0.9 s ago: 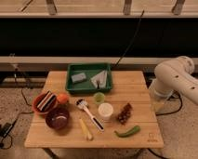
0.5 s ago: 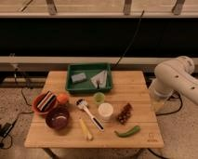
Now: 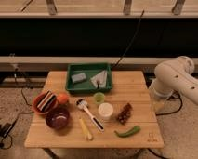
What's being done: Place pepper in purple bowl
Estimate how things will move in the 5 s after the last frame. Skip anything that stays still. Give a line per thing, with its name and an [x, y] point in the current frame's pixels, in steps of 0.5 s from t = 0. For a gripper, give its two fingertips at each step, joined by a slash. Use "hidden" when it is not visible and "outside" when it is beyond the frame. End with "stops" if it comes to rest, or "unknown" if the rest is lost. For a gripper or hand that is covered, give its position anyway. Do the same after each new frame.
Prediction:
green pepper: [128, 133] [128, 133] [128, 133] [128, 133] [128, 133] [128, 133] [128, 133] [128, 133] [128, 133] [128, 132] [131, 128]
robot's right gripper: [151, 113]/[146, 95] [151, 113]/[146, 95] [151, 113]/[146, 95] [151, 113]/[146, 95] [151, 117]/[145, 98] [145, 130]/[137, 112] [141, 135]/[133, 117] [139, 139]/[131, 121] [138, 141]/[131, 125] [135, 136]/[133, 132] [137, 131]/[136, 130]

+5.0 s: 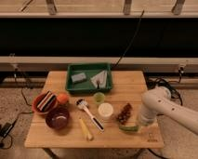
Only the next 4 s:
green pepper: [131, 128] [131, 114] [127, 106] [127, 106] [105, 108] [84, 109] [65, 112] [55, 115] [55, 114]
robot's right gripper: [137, 131]/[136, 130] [139, 116]/[138, 115] [135, 108]/[135, 107] [135, 109]/[134, 107] [118, 109]/[117, 107] [95, 109]/[94, 108] [74, 112]/[73, 110] [64, 115]/[63, 113] [66, 119]/[59, 108]

